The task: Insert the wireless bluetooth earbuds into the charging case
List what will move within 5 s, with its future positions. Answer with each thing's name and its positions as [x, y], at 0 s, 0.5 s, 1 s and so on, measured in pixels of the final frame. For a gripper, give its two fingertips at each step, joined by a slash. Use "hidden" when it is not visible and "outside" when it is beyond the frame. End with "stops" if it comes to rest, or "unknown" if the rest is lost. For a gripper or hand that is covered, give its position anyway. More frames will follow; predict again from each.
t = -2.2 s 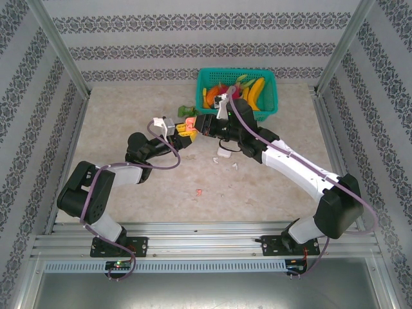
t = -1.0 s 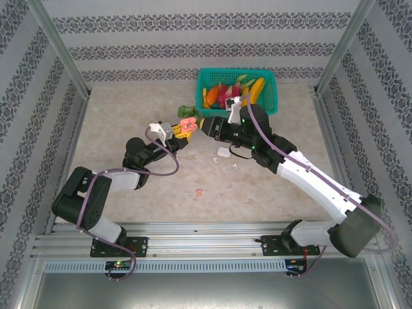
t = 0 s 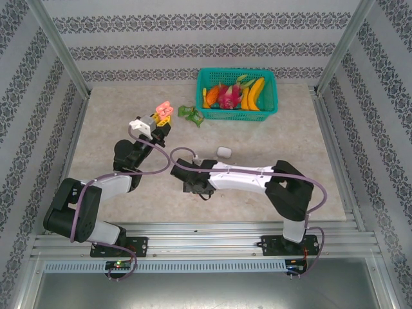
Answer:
pink charging case: [164, 110] [155, 108] [154, 108] [154, 108] [154, 108] [153, 108] [154, 108] [154, 108] [154, 109] [155, 109] [159, 111]
pink earbud: [162, 113] [153, 110] [152, 110] [152, 110] [152, 110] [151, 110] [152, 110] [152, 111] [153, 111] [153, 112] [156, 114]
robot's left gripper: [165, 114]/[168, 116] [155, 111]/[159, 112] [155, 110]/[158, 112] [155, 111]/[158, 112] [155, 111]/[159, 113] [154, 111]/[158, 112] [154, 111]/[158, 113] [155, 112]/[159, 114] [155, 112]/[159, 114] stops
robot's right gripper: [191, 186]/[205, 187] [194, 188]/[207, 190] [196, 189]/[206, 191] [196, 189]/[202, 190] [194, 180]/[200, 179] [193, 177]/[200, 174] [193, 178]/[200, 174] [193, 178]/[200, 175] [195, 178]/[201, 175] [196, 177]/[200, 175] [201, 170]/[206, 168]

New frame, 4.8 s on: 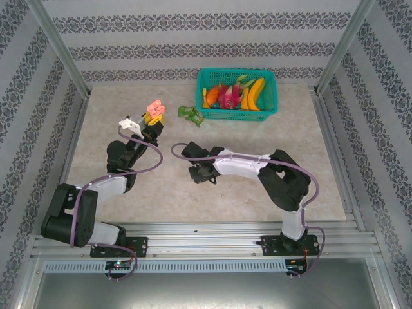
pink charging case: [156, 109] [163, 115] [183, 122] [193, 121] [193, 118] [192, 116] [192, 114] stops
pink earbud: [154, 112] [160, 117] [180, 124] [190, 122] [191, 119] [190, 117] stops
robot's left gripper: [156, 113]/[160, 115] [163, 118]/[167, 120] [186, 127]/[188, 131] [193, 125]/[196, 128] [194, 117]/[197, 120] stops
robot's right gripper: [199, 176]/[203, 175] [208, 153]/[213, 153] [213, 116]/[219, 115] [208, 101]/[214, 100] [203, 102]/[208, 101] [198, 105]/[202, 103] [196, 105]/[200, 104] [196, 105]/[200, 103] [196, 106]/[200, 104] [195, 108]/[199, 106] [192, 110]/[199, 107]

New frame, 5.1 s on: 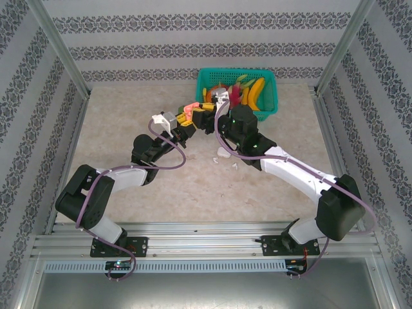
pink charging case: [192, 111] [192, 111] [193, 113] [199, 119] [201, 122] [201, 123] [194, 122] [183, 132] [181, 144] stops
pink earbud: hidden hidden [196, 115] [203, 120] hidden hidden hidden hidden hidden hidden hidden
pink earbud: [189, 114] [189, 114] [190, 115] [196, 121] hidden hidden hidden hidden hidden hidden hidden
robot's left gripper: [194, 115]/[196, 118] [194, 115]/[196, 118] [194, 116]/[197, 118] [200, 122]/[202, 126] [202, 126]/[204, 129] [201, 124]/[203, 127] [195, 120]/[197, 122] [181, 134]/[184, 134] [181, 150]/[184, 149] [173, 149]/[185, 143] [151, 140]/[169, 133]
robot's right gripper: [192, 110]/[200, 107] [194, 109]/[203, 105] [196, 106]/[207, 103] [206, 83]/[214, 83] [201, 104]/[205, 104] [201, 114]/[204, 114] [212, 118]/[219, 119] [219, 150]/[228, 151] [225, 155]/[237, 157] [228, 157]/[243, 159] [224, 151]/[242, 154]

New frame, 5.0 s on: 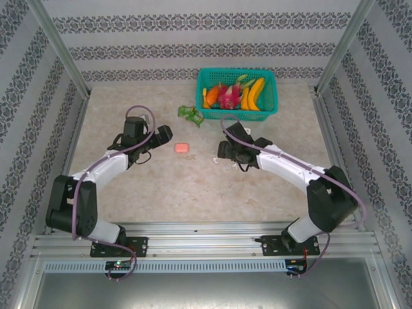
white charging case: hidden [224, 152] [224, 152] [224, 152] [224, 152] hidden hidden [196, 141] [194, 142] [192, 144] hidden
robot's left gripper: [151, 140]/[169, 133] [136, 142]/[155, 132] [136, 142]/[155, 131] [136, 142]/[155, 131] [135, 142]/[154, 131] [135, 142]/[154, 131] [146, 158]/[162, 146] [163, 158]/[174, 151] [176, 153]/[185, 151] [182, 149]/[190, 147] [184, 146]/[191, 144]
robot's right gripper: [224, 151]/[242, 154] [221, 147]/[237, 152] [217, 148]/[234, 152] [218, 152]/[234, 155] [219, 150]/[231, 152] [214, 142]/[227, 144] [198, 143]/[210, 147] [193, 137]/[202, 145] [191, 136]/[198, 146] [189, 136]/[195, 146] [187, 136]/[193, 146]

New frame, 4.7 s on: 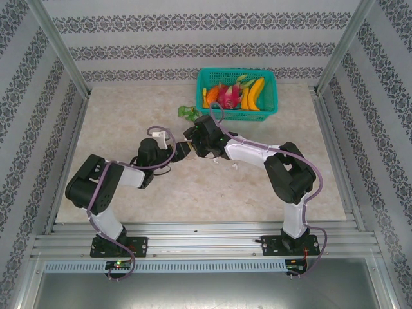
robot's left gripper: [183, 147]/[191, 145] [185, 144]/[191, 143] [188, 143]/[192, 142] [189, 143]/[191, 142] [190, 144]/[192, 143] [193, 139]/[195, 139] [195, 144]/[196, 144] [193, 145]/[195, 145] [193, 142]/[194, 143] stops
robot's right gripper: [188, 136]/[194, 146] [186, 136]/[192, 146] [186, 137]/[192, 147] [187, 137]/[192, 147] [201, 123]/[208, 137] [208, 140]/[219, 144] [198, 140]/[207, 141] [200, 140]/[207, 141] [207, 145]/[214, 147] [202, 138]/[207, 141] [197, 140]/[200, 143]

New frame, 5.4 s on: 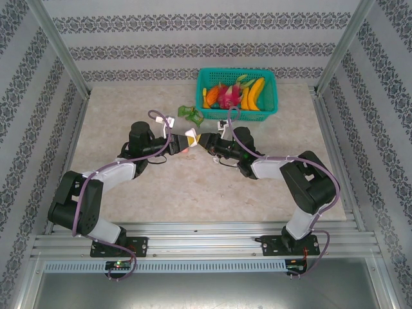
white charging case: [191, 137] [193, 132] [196, 128] [203, 129] [202, 133] [201, 140] stops
robot's left gripper: [192, 140]/[193, 140] [191, 139]/[193, 139] [188, 139]/[193, 140] [173, 125]/[189, 129] [161, 117]/[181, 123] [177, 132]/[191, 141] [186, 138]/[194, 145] [190, 140]/[195, 145] [194, 144]/[198, 148] stops
robot's right gripper: [196, 139]/[197, 141] [196, 138]/[197, 139] [200, 133]/[200, 134] [208, 135]/[208, 135] [209, 135]/[209, 135] [209, 139]/[209, 139] [204, 141]/[204, 141] stops

